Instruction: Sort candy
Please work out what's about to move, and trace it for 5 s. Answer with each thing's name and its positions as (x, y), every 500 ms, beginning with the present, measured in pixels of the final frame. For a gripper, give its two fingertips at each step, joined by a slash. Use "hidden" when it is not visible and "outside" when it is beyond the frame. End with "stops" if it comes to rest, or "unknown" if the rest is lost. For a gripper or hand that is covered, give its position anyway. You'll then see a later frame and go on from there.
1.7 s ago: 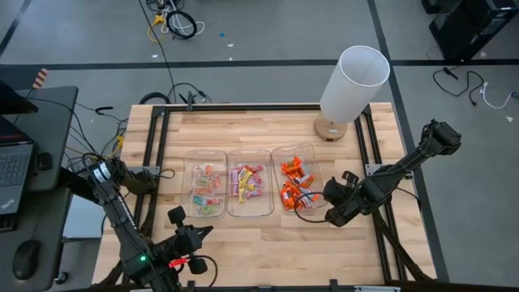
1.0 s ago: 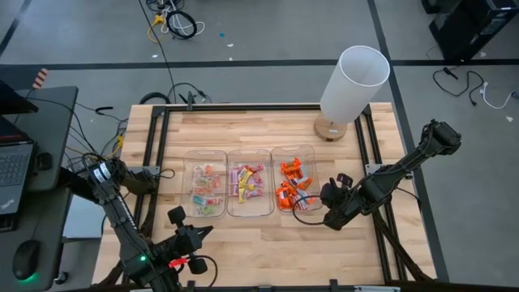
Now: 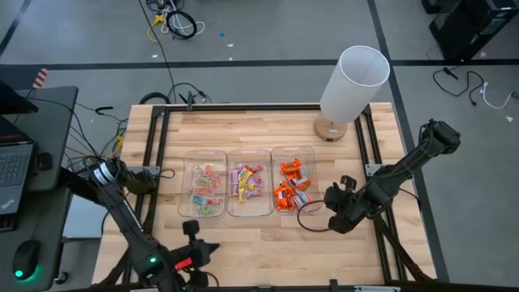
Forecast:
robot's left gripper: (219, 243)/(219, 243) (235, 227)/(235, 227) (237, 221)/(237, 221) (237, 217)/(237, 217) (238, 217)/(238, 217) (238, 216)/(238, 216) (241, 230)/(241, 230) (242, 237)/(242, 237) (272, 250)/(272, 250) (270, 239)/(270, 239) (240, 203)/(240, 203)
robot's right gripper: (329, 205)/(329, 205) (328, 206)/(328, 206) (328, 205)/(328, 205) (328, 205)/(328, 205) (327, 204)/(327, 204) (327, 204)/(327, 204) (329, 207)/(329, 207) (316, 215)/(316, 215) (289, 220)/(289, 220) (294, 214)/(294, 214) (309, 180)/(309, 180)

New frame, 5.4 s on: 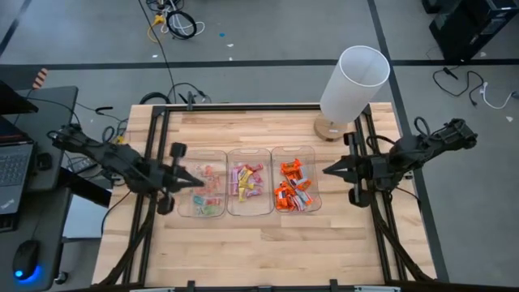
robot's left gripper: (207, 185)/(207, 185) (192, 180)/(192, 180) (198, 186)/(198, 186) (195, 189)/(195, 189) (192, 178)/(192, 178) (201, 193)/(201, 193) (204, 178)/(205, 179) stops
robot's right gripper: (322, 173)/(322, 173) (334, 168)/(334, 168) (340, 169)/(340, 169) (341, 168)/(341, 168) (337, 168)/(337, 168) (329, 174)/(329, 174) (326, 170)/(326, 170) stops

